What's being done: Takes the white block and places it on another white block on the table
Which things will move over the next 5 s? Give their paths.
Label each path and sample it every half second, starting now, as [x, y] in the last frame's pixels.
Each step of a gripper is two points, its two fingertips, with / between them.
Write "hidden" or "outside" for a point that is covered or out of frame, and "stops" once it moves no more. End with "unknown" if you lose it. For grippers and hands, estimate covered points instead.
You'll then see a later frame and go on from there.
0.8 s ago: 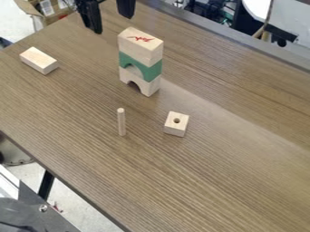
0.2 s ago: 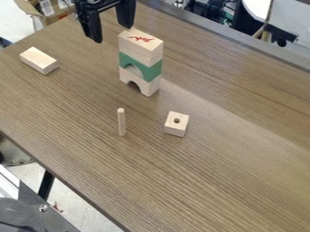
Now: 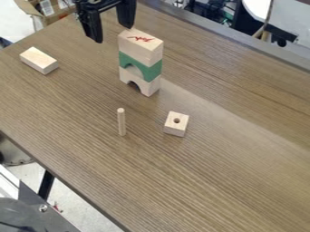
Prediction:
pale wooden block with red scribble: [140, 43] [140, 43] [140, 43] [139, 43] [140, 43] [132, 12] [97, 1] [71, 14] [50, 21] [38, 32] [36, 44]
black robot gripper: [98, 42]/[128, 27] [107, 42]/[137, 28] [115, 40]/[144, 26] [122, 43]/[144, 32] [125, 44]/[144, 33] [114, 13]/[134, 5] [80, 3]/[101, 0] [55, 15]/[76, 6] [35, 21]/[56, 12] [24, 32]/[44, 23] [22, 44]/[42, 36]

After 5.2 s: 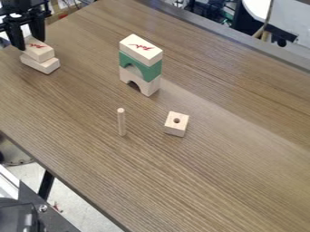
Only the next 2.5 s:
pale wooden block with red scribble: [36, 49] [36, 50] [35, 47] [36, 48] [39, 53] [41, 58]
black robot gripper: [22, 49]/[41, 41] [21, 50]/[40, 41] [20, 47]/[39, 38] [19, 50]/[39, 38] [20, 56]/[41, 42] [21, 63]/[43, 46]

